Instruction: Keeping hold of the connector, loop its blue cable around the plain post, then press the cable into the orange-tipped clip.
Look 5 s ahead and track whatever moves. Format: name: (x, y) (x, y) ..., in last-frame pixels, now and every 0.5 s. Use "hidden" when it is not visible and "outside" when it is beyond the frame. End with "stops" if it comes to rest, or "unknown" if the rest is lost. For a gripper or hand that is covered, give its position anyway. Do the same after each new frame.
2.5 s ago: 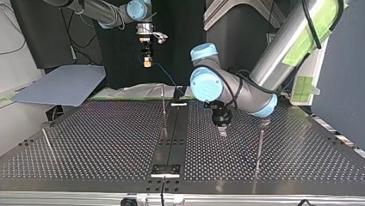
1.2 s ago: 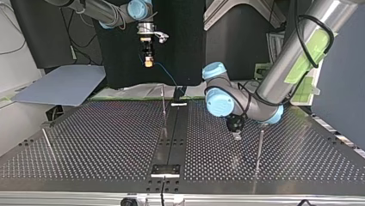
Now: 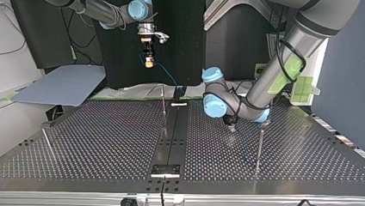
robot's left gripper: (235, 127) (228, 124) (226, 120) (217, 114) (206, 108) (197, 103) (189, 96) (182, 94) (178, 92) (175, 90) (175, 90)

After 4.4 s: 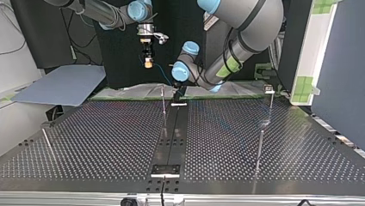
robot's left gripper: (175, 90) (175, 89) (175, 90) (177, 91) (177, 88) (180, 87) (177, 90) (175, 94) (178, 95) (177, 100) (181, 105)
robot's right gripper: (150, 65) (146, 64) (145, 64) (143, 64) (139, 65) (136, 67) (132, 72) (131, 71) (132, 69) (132, 74) (130, 79)

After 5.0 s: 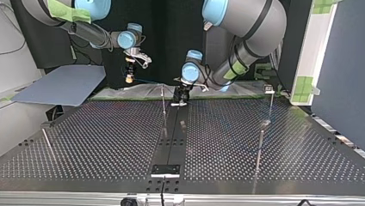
robot's left gripper: (181, 105) (185, 107) (190, 109) (192, 109) (190, 107) (188, 100) (182, 91) (178, 88) (173, 82) (169, 78) (168, 77)
robot's right gripper: (130, 79) (129, 84) (128, 88) (126, 92) (126, 92) (126, 92) (128, 90) (130, 89) (131, 89) (131, 88) (127, 86)

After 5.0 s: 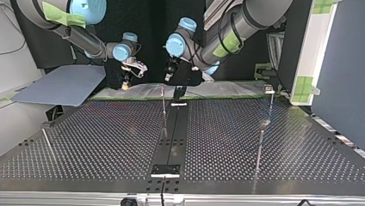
blue cable with connector: (216, 108) (215, 107) (216, 108) (216, 108) (217, 108) (217, 108) (218, 109) (219, 110) (221, 112) stops
robot's left gripper: (168, 77) (173, 77) (174, 77) (176, 80) (172, 82) (172, 82) (170, 80) (175, 78) (176, 75) (179, 76) (177, 81)
robot's right gripper: (127, 86) (125, 83) (128, 83) (129, 83) (129, 83) (130, 83) (131, 83) (140, 80) (145, 80) (147, 79) (148, 78)

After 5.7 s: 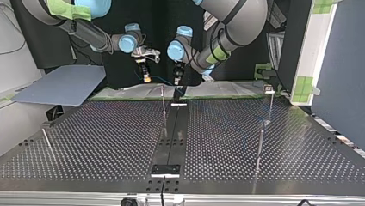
robot's left gripper: (177, 81) (180, 83) (175, 86) (175, 85) (176, 87) (178, 93) (172, 88) (174, 91) (180, 90) (177, 93) (178, 89)

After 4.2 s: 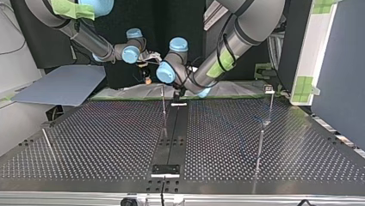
robot's left gripper: (179, 91) (178, 92) (178, 88) (178, 95) (184, 91) (186, 88) (183, 92) (185, 93) (187, 90) (188, 85) (192, 78)

